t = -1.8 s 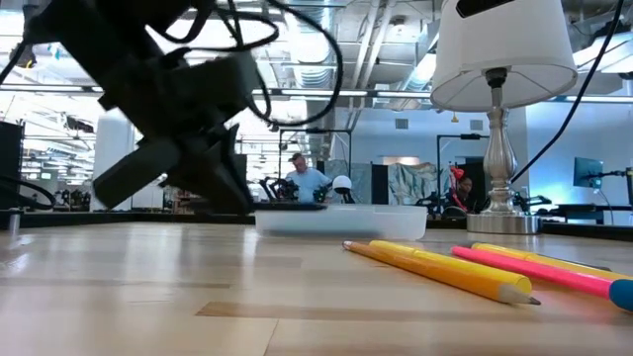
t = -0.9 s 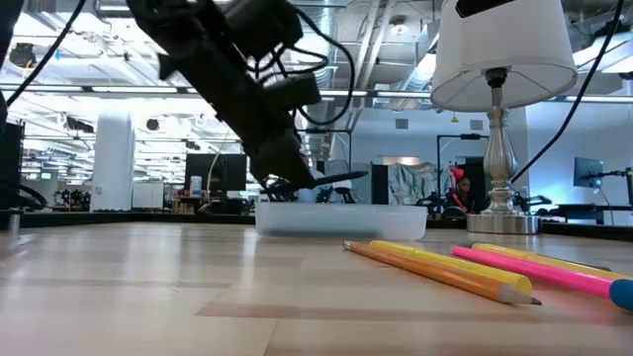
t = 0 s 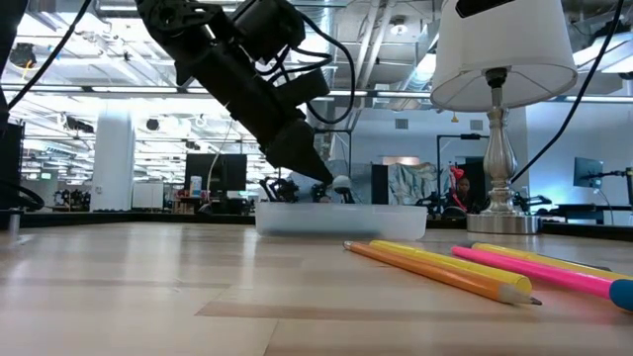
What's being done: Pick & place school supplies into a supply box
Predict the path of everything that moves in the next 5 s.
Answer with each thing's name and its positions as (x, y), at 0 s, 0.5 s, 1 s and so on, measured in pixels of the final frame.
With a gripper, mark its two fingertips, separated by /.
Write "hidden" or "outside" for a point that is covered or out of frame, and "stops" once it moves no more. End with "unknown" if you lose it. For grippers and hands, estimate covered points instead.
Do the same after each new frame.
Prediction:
gray pen: (539, 257) (539, 257) (539, 257) (539, 257) (539, 257) (539, 257) (552, 258) (561, 258) (566, 258) stops
robot's left gripper: (329, 177)/(330, 179) (329, 163)/(330, 169) (248, 192)/(236, 203) (221, 171)/(209, 185) (229, 172)/(217, 186) (229, 172)/(218, 185) (227, 173)/(217, 186) (217, 180)/(205, 192) (213, 179)/(200, 192) stops
robot's right gripper: (462, 10)/(460, 12) (460, 10)/(460, 14) (441, 110)/(449, 113) (457, 178)/(469, 178) (485, 213)/(498, 210) (486, 225)/(499, 221) (497, 256)/(509, 249) (531, 262)/(544, 255) (546, 267)/(555, 262) (544, 265)/(545, 264) (544, 276)/(546, 270)

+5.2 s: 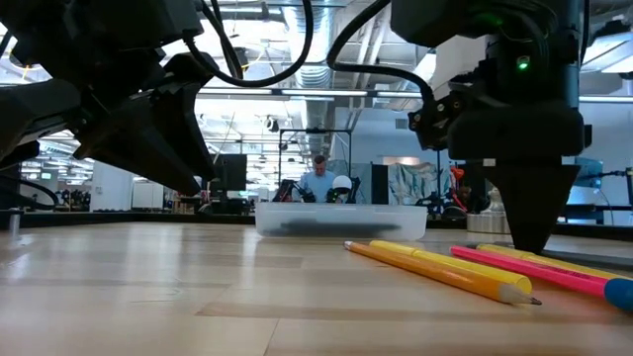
gray pen: (565, 255) (560, 255) (551, 254) (529, 249) (500, 233) (434, 188) (361, 169) (351, 189) (348, 228) stops
robot's left gripper: (211, 179)/(198, 191) (209, 181)/(195, 193) (209, 181)/(195, 193) (209, 181)/(195, 193) (209, 181)/(195, 193) (204, 185)/(190, 197) (174, 202)/(158, 214) (145, 204)/(125, 217) (145, 204)/(126, 217) (170, 189)/(153, 202) (221, 143)/(202, 156)
robot's right gripper: (538, 275)/(540, 270) (537, 273)/(537, 273) (514, 267)/(515, 266) (480, 248)/(480, 247) (470, 236)/(470, 235) (403, 178)/(403, 178) (338, 167)/(338, 167) (331, 176)/(332, 175) (327, 176)/(332, 173) (337, 141)/(341, 138) (387, 82)/(386, 79)

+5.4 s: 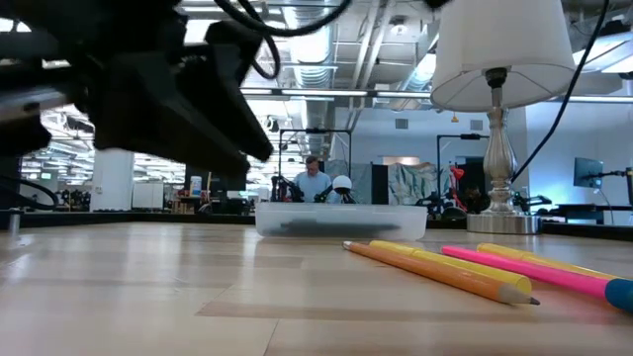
orange pencil: (440, 273) (440, 273) (440, 273) (435, 273) (347, 258) (149, 237) (26, 236) (12, 233) stops
robot's left gripper: (269, 157)/(250, 171) (335, 162)/(323, 174) (375, 206)/(372, 217) (378, 235)/(375, 247) (337, 254)/(330, 266) (236, 239)/(224, 252) (206, 167)/(197, 176) (34, 137)/(26, 141) outside outside outside
robot's right gripper: (429, 7)/(427, 8) outside outside outside outside outside outside outside outside/(470, 2) stops

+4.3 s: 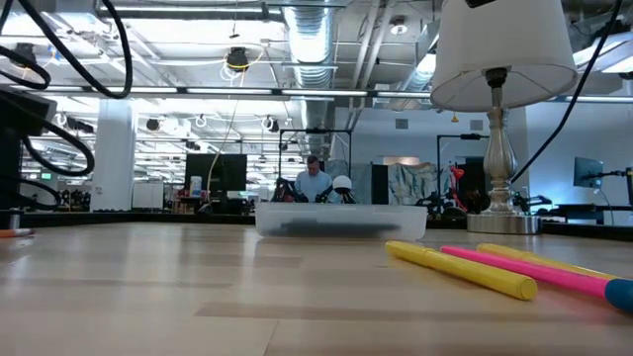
orange pencil: (10, 232) (11, 233) (12, 233) (12, 233) (8, 235) (5, 236) (5, 236) (5, 236) (7, 238) (25, 234) (35, 227)
robot's right gripper: outside/(470, 2) outside/(471, 0) outside/(471, 1) outside/(471, 2) outside/(470, 1) outside/(466, 2) outside/(466, 2) outside/(466, 2) outside/(466, 2) outside/(466, 2) (454, 7)/(456, 9)

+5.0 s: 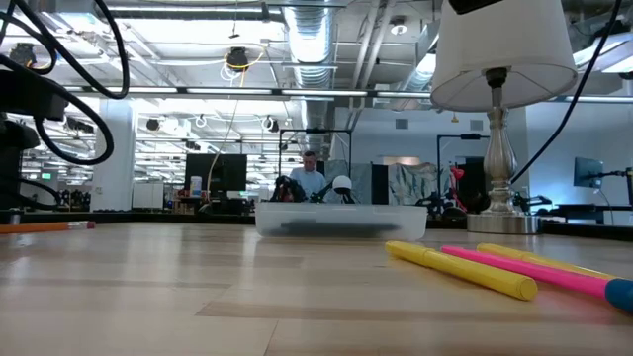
orange pencil: (35, 227) (111, 193) (188, 158) (264, 124) (313, 156) (324, 193) (327, 221) (327, 224) stops
robot's left gripper: outside (20, 202)/(19, 202) (175, 135)/(175, 135) (281, 111)/(281, 111) (325, 152)/(326, 152) (326, 176)/(327, 176) (325, 172)/(330, 172) (261, 163)/(255, 163) (186, 156)/(169, 164) (180, 154)/(163, 162) (179, 155)/(163, 163)
robot's right gripper: (454, 7)/(456, 9) (440, 27)/(444, 28) (441, 28)/(444, 29) (441, 27)/(444, 28) (445, 31)/(447, 31) (446, 33)/(448, 33) (451, 38)/(453, 40) (462, 97)/(465, 102) (413, 156)/(423, 161) (411, 191)/(424, 197) (410, 196)/(423, 203)

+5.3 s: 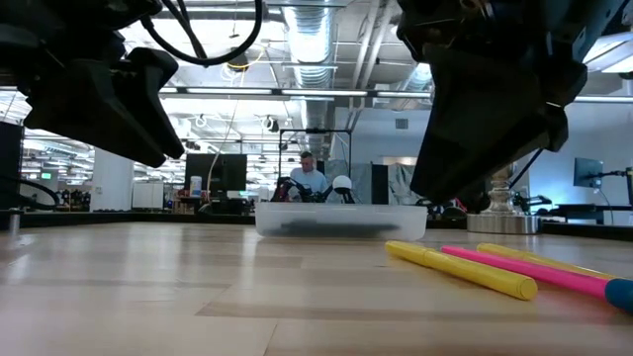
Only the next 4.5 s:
yellow highlighter: (461, 268) (461, 268) (459, 267) (452, 261) (451, 259) (445, 257) (440, 255) (420, 251) (387, 243) (381, 235)
pink pen with blue cap: (545, 273) (545, 273) (545, 273) (547, 273) (557, 273) (570, 273) (577, 274) stops
slim yellow pen: (558, 266) (558, 266) (558, 266) (558, 266) (563, 266) (575, 266) (584, 267) stops
robot's left gripper: (179, 155)/(162, 163) (178, 156)/(162, 164) (178, 156)/(162, 164) (178, 156)/(162, 164) (178, 157)/(162, 164) (178, 157)/(162, 164) (177, 158)/(161, 165) (175, 160)/(159, 167) (172, 163)/(156, 170) (162, 173)/(146, 182)
robot's right gripper: (420, 192)/(433, 200) (426, 249)/(439, 251) (413, 247)/(427, 250) (413, 249)/(427, 251) (410, 250)/(421, 250) (417, 285)/(425, 284) (412, 275)/(417, 273) (392, 257)/(392, 256) (374, 247)/(374, 245) (367, 238)/(368, 237)

